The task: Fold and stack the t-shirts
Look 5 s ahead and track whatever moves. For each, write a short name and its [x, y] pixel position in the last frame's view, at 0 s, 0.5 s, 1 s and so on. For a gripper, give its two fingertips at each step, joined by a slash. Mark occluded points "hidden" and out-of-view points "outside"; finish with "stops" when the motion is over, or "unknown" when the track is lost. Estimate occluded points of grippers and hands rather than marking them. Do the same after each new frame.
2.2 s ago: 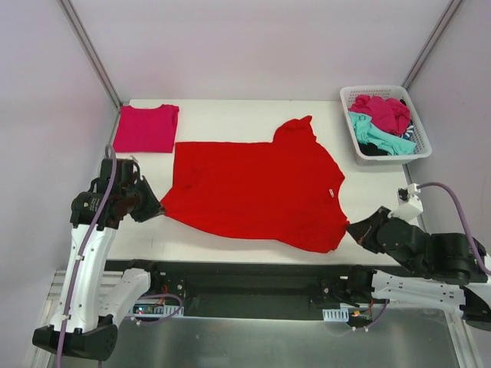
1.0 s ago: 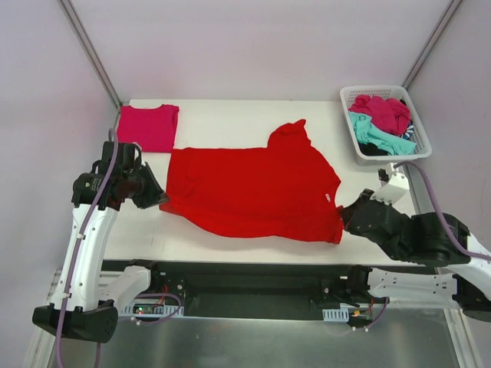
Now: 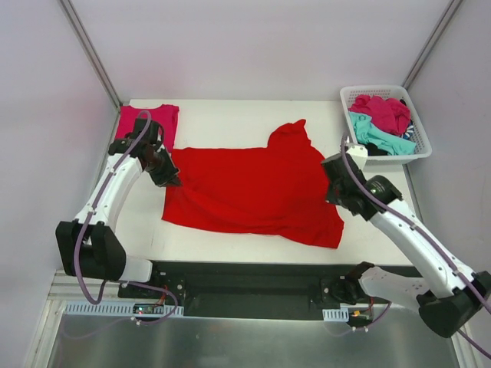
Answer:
robot's left gripper: [180, 183]/[181, 183] [175, 174]/[176, 173] [171, 173]/[172, 172] [175, 175]/[177, 174] [169, 169]/[181, 161] [168, 179]/[182, 171] [174, 206]/[188, 199] [177, 221]/[191, 213] [178, 221]/[192, 213] [180, 221]/[194, 213] [185, 219]/[186, 218]
robot's right gripper: [335, 193]/[335, 193] [337, 184]/[337, 184] [338, 177]/[338, 177] [326, 173]/[326, 173] [321, 163]/[324, 164] [321, 174]/[327, 174] [305, 207]/[312, 207] [301, 220]/[311, 219] [292, 225]/[305, 224] stops

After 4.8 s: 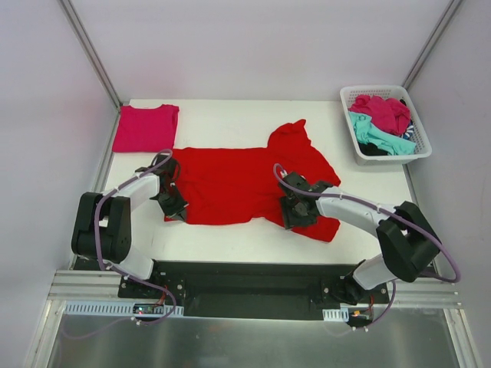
robot's left gripper: [185, 219]/[186, 218] [182, 220]/[182, 219] [172, 219]/[173, 219] [173, 219]/[174, 218] [173, 219]/[174, 218] [174, 219]/[174, 219] [174, 219]/[174, 218] [173, 219]/[176, 217] [171, 217]/[174, 215] [174, 212]/[177, 210] [181, 214]/[183, 211]
robot's right gripper: [289, 228]/[302, 225] [291, 226]/[304, 223] [290, 227]/[303, 225] [288, 243]/[299, 238] [297, 239]/[298, 239] [310, 236]/[310, 236] [312, 236]/[312, 236] [312, 240]/[323, 240] [314, 234]/[326, 234] [300, 223]/[311, 223] [296, 221]/[307, 221]

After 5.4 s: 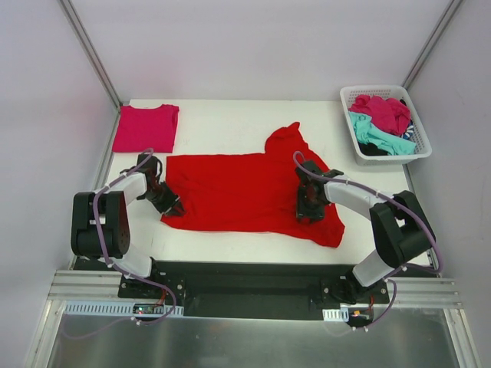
robot's left gripper: [181, 214]/[184, 211] [177, 214]/[179, 212] [174, 197]/[177, 195] [181, 196]/[184, 194] [180, 198]/[183, 195] [179, 199]/[182, 197] stops
robot's right gripper: [300, 220]/[310, 221] [304, 220]/[314, 221] [303, 205]/[313, 206] [299, 208]/[306, 208] [305, 206]/[311, 208] [318, 201]/[323, 205] [318, 204]/[323, 208] [317, 207]/[322, 210] [315, 210]/[320, 213] [316, 213]/[316, 213] [310, 188]/[310, 188]

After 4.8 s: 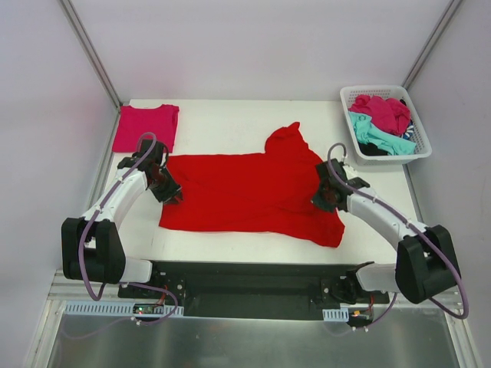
robot's right gripper: [316, 204]/[316, 204] [288, 182]/[288, 182] [262, 177]/[262, 177] [268, 176]/[268, 176] [274, 169]/[283, 170] [299, 168]/[302, 169] [300, 174]/[304, 175] [300, 178]/[303, 178] [301, 178]/[302, 178] [307, 174]/[308, 174] [306, 168]/[310, 169]

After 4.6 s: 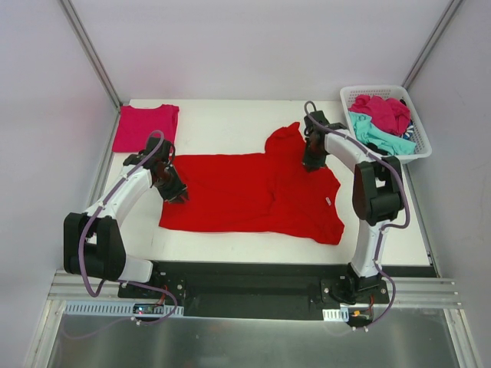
robot's right gripper: [309, 170]/[309, 170] [304, 168]/[309, 169] [300, 175]/[303, 176] [298, 178]/[301, 178] [299, 179]/[299, 179] [299, 179]/[301, 179] [301, 180]/[306, 181] [301, 182]/[304, 182] [302, 182]/[302, 182] [307, 173]/[307, 173] [315, 173]/[315, 173]

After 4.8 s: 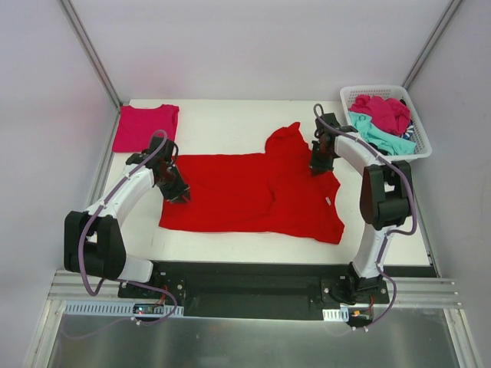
red t-shirt: [255, 191] [255, 191] [255, 191] [255, 191] [256, 194] [254, 202] [252, 207] stops
robot's left gripper: [187, 201]/[190, 199] [187, 202]/[191, 200] [196, 165]/[200, 163] [203, 173]/[207, 171] [207, 178]/[210, 176] [203, 193]/[206, 190] [197, 192]/[201, 189] [197, 157]/[201, 154] [193, 183]/[198, 180] [189, 183]/[193, 180] [182, 179]/[187, 176]
robot's right gripper: [314, 174]/[314, 174] [310, 177]/[318, 179] [310, 163]/[318, 165] [307, 167]/[315, 169] [303, 178]/[309, 180] [303, 192]/[310, 194] [303, 188]/[309, 190] [293, 150]/[299, 152] [293, 168]/[299, 170] [297, 172]/[302, 174] [306, 170]/[311, 172]

